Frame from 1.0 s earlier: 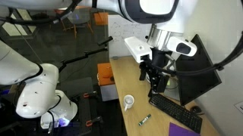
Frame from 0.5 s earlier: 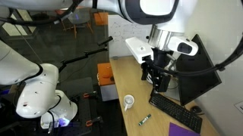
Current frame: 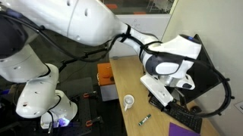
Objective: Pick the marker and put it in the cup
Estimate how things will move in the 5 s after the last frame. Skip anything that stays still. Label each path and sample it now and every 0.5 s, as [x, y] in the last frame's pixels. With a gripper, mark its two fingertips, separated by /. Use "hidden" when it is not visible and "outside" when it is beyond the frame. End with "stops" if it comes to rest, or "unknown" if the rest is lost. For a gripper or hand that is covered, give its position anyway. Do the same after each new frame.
green and white marker: [145, 120] [145, 120] [145, 120] [145, 120] [145, 120] [145, 120] [146, 119] [148, 117] [151, 115] [154, 112] [157, 109]
gripper: [162, 109]/[150, 96] [157, 121]/[146, 110] [156, 122]/[145, 111] [153, 124]/[144, 113] [149, 124]/[141, 115] [151, 123]/[144, 115] [150, 119]/[147, 116] [151, 120]/[149, 118] [158, 116]/[157, 114] [160, 111]/[159, 110] [165, 110]/[165, 109]

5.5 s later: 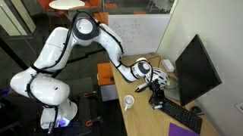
green and white marker: [160, 106] [158, 107] [153, 102] [146, 99] [139, 97] [134, 95] [132, 95] [131, 97] [129, 100] [128, 102] [128, 103]
gripper: [164, 106]/[165, 105] [163, 106]/[164, 105] [157, 102]/[158, 101] [139, 97]/[141, 97] [137, 98]/[139, 98] [134, 95]/[136, 95] [132, 94]/[134, 94] [130, 96]/[132, 96] [129, 99]/[132, 99] [129, 95]/[137, 96] [135, 95]/[144, 95]

